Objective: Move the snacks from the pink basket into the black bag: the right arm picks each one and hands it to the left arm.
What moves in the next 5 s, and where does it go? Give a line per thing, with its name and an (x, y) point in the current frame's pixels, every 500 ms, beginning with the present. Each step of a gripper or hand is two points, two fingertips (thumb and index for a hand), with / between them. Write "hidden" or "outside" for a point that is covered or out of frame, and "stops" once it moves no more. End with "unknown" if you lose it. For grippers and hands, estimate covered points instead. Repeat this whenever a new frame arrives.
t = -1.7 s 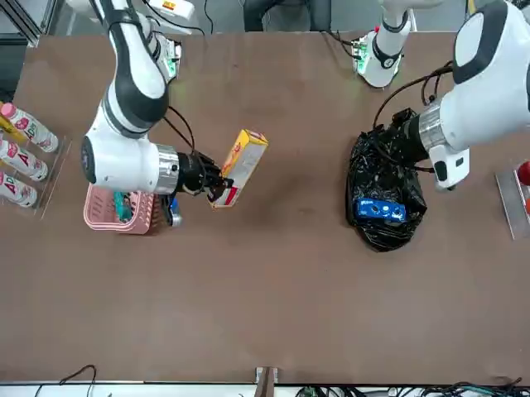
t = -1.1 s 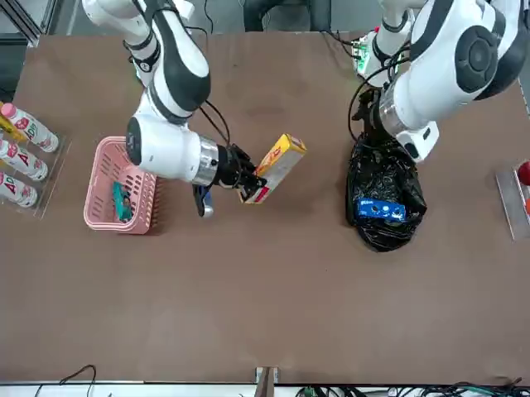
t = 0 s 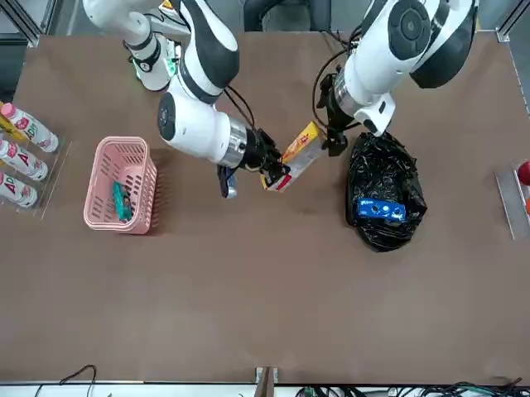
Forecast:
yellow snack box: (295, 157) (298, 159) (310, 155) (324, 150) (360, 154) (395, 157) (386, 167) (382, 173) stops
left gripper: (285, 177)/(283, 165) (287, 175)/(284, 163) (288, 178)/(283, 155) (290, 182)/(282, 145) (273, 189)/(259, 157) (245, 196)/(225, 170) (211, 205)/(192, 187) (179, 209)/(161, 195) (154, 206)/(138, 192) (134, 200)/(120, 186) (127, 199)/(110, 188)
right gripper: (325, 151)/(319, 106) (324, 153)/(320, 127) (336, 149)/(333, 128) (351, 144)/(349, 124) (385, 156)/(383, 139) (417, 166)/(417, 150) (406, 176)/(407, 160) (402, 182)/(403, 164) (404, 187)/(407, 162) (410, 191)/(412, 163) (419, 193)/(421, 170)

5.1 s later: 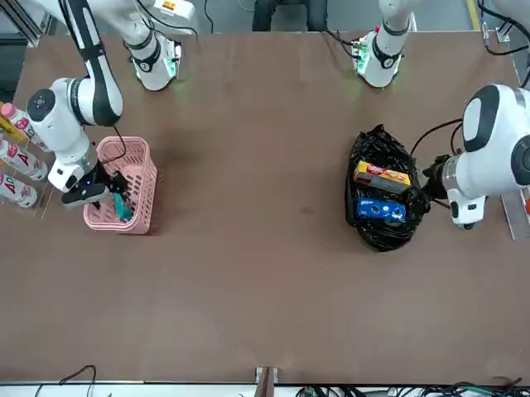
left gripper: (127, 199)/(108, 189) (125, 200)/(104, 194) (124, 201)/(101, 197) (126, 202)/(104, 199) (132, 204)/(114, 203) stops
right gripper: (421, 193)/(423, 171) (427, 181)/(429, 168) (437, 169)/(439, 159) (450, 157)/(452, 143) (456, 152)/(458, 135) (456, 151)/(459, 134) (464, 153)/(467, 135) (476, 153)/(480, 135) (479, 154)/(484, 136) (486, 151)/(491, 134) (488, 150)/(493, 132)
human hand on the left: outside outside (271, 14)/(265, 31) (205, 8)/(204, 14) (209, 15)/(206, 21) (210, 19)/(208, 26) (211, 22)/(209, 29) (213, 25)/(210, 33) stops

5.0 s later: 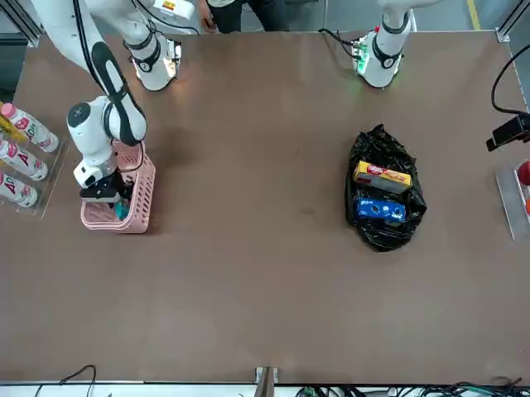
left gripper: (130, 203)/(113, 205) (130, 203)/(114, 205) (133, 205)/(117, 207) (134, 205)/(119, 207) (134, 205)/(122, 208) (135, 206)/(126, 208) (135, 206)/(128, 209) stops
right gripper: (488, 150)/(493, 132) (487, 150)/(492, 132) (485, 151)/(490, 133) (484, 151)/(489, 134) (482, 151)/(488, 134) (479, 150)/(484, 132) (475, 147)/(480, 130) stops
human hand on the left: (215, 26)/(213, 33) (214, 25)/(211, 33) (212, 23)/(210, 31) (210, 21)/(207, 29) (208, 19)/(205, 27) (209, 20)/(206, 29) (210, 22)/(207, 30) (210, 22)/(208, 30) (210, 22)/(207, 29) (212, 18)/(210, 25) (223, 8)/(220, 15)

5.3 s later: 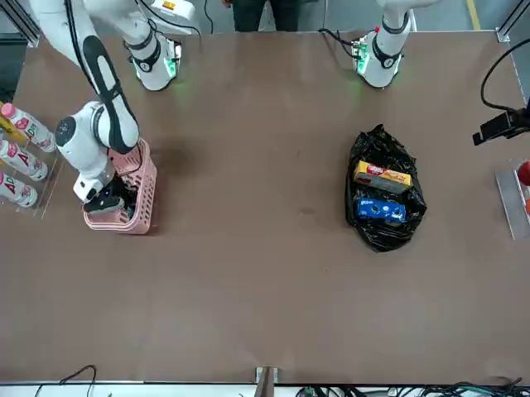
teal snack packet: (128, 201) (121, 201) (113, 193) (109, 184) (116, 177) (143, 174) (178, 175) (215, 177) (252, 180) (276, 179) (286, 175)
left gripper: (134, 205)/(129, 207) (128, 202)/(123, 203) (120, 196)/(116, 198) (117, 188)/(113, 190) (123, 182)/(119, 183) (148, 183)/(148, 178) (181, 185)/(182, 179) (215, 188)/(218, 181) (250, 191)/(253, 184) (273, 189)/(276, 183) (284, 186)/(286, 179)
right gripper: (474, 144)/(480, 127) (475, 144)/(480, 127) (474, 143)/(480, 127) (469, 145)/(476, 130) (455, 155)/(462, 145) (430, 171)/(444, 172) (395, 177)/(409, 171) (356, 181)/(371, 164) (317, 185)/(332, 156) (297, 180)/(312, 159) (290, 173)/(302, 159)

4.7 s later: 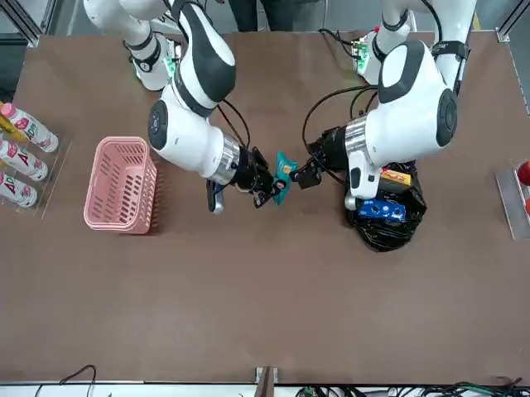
teal snack packet: (284, 178) (287, 173) (290, 169) (305, 164) (320, 159) (370, 166) (380, 175) (383, 185) (386, 194) stops
left gripper: (282, 189)/(284, 182) (285, 184)/(287, 177) (288, 179)/(291, 172) (286, 189)/(283, 167) (283, 199)/(275, 162) (244, 213)/(225, 186) (214, 210)/(197, 193) (165, 195)/(150, 177) (116, 179)/(103, 160) (92, 169)/(78, 151) (74, 159)/(59, 143)
right gripper: (291, 178)/(306, 160) (290, 170)/(299, 158) (288, 163)/(292, 156) (304, 164)/(307, 156) (319, 165)/(322, 156) (370, 172)/(373, 164) (379, 179)/(383, 171) (394, 186)/(404, 171) (408, 193)/(426, 171) (425, 178)/(440, 156) (443, 158)/(451, 137)
human hand on the left: (224, 0)/(221, 3) outside outside outside (228, 0)/(224, 3) outside (232, 3)/(229, 10) (231, 3)/(228, 9) (230, 3)/(227, 8) (237, 2)/(234, 7) (246, 1)/(243, 6)

